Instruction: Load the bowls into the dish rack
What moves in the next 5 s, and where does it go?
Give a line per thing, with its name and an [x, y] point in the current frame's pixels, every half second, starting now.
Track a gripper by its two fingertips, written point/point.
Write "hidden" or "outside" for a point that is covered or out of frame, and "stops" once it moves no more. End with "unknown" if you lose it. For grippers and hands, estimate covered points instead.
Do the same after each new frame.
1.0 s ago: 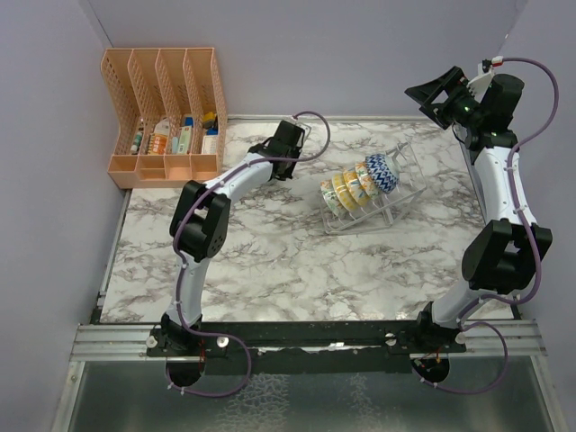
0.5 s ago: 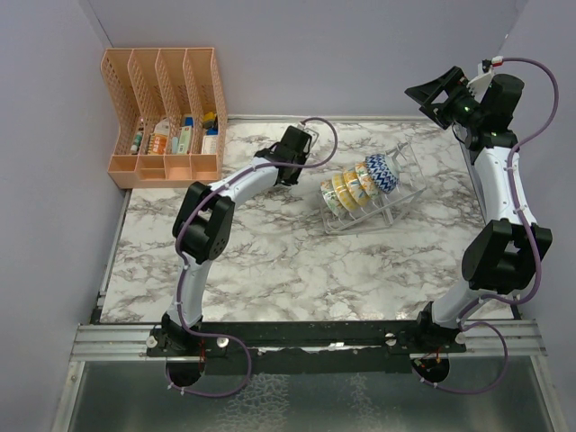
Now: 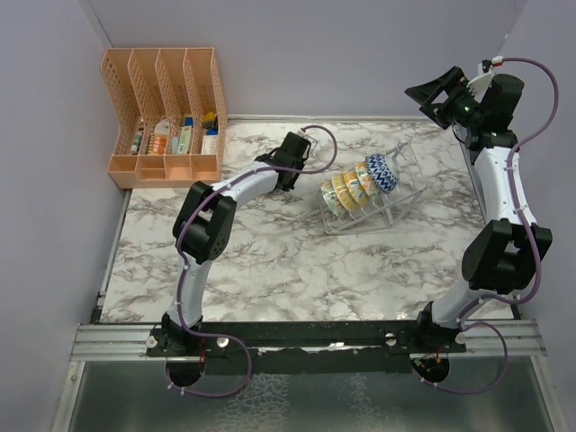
pale green bowl: hidden hidden [290, 127] [345, 122] [396, 142] [398, 150] [400, 155] [400, 160] [399, 164] stops
robot's left gripper: [283, 179]/[286, 181] [283, 179]/[283, 179] [293, 137]/[293, 137] [344, 102]/[344, 102] [388, 127]/[388, 126] [390, 134]/[390, 133] [390, 140]/[390, 139] [391, 145]/[391, 144] [391, 148]/[391, 147] [390, 156]/[390, 150] [381, 156]/[384, 148]
robot's right gripper: [407, 91]/[421, 107] [407, 91]/[421, 107] [410, 86]/[423, 102] [420, 78]/[433, 95] [426, 76]/[438, 93] [426, 79]/[438, 96] stops

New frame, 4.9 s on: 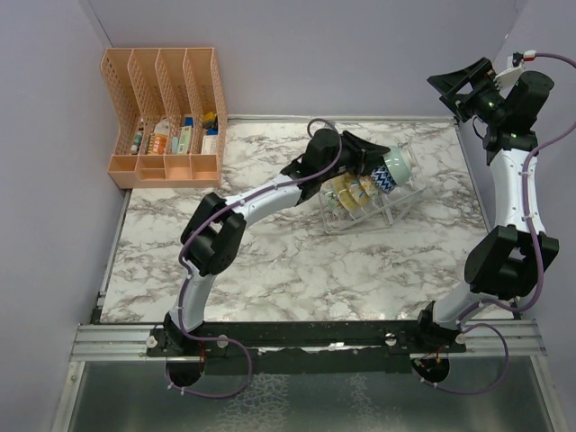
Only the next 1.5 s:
robot's left gripper: [384, 156]/[387, 148] [373, 152]/[376, 143] [342, 148]/[356, 136] [256, 139]/[287, 126]

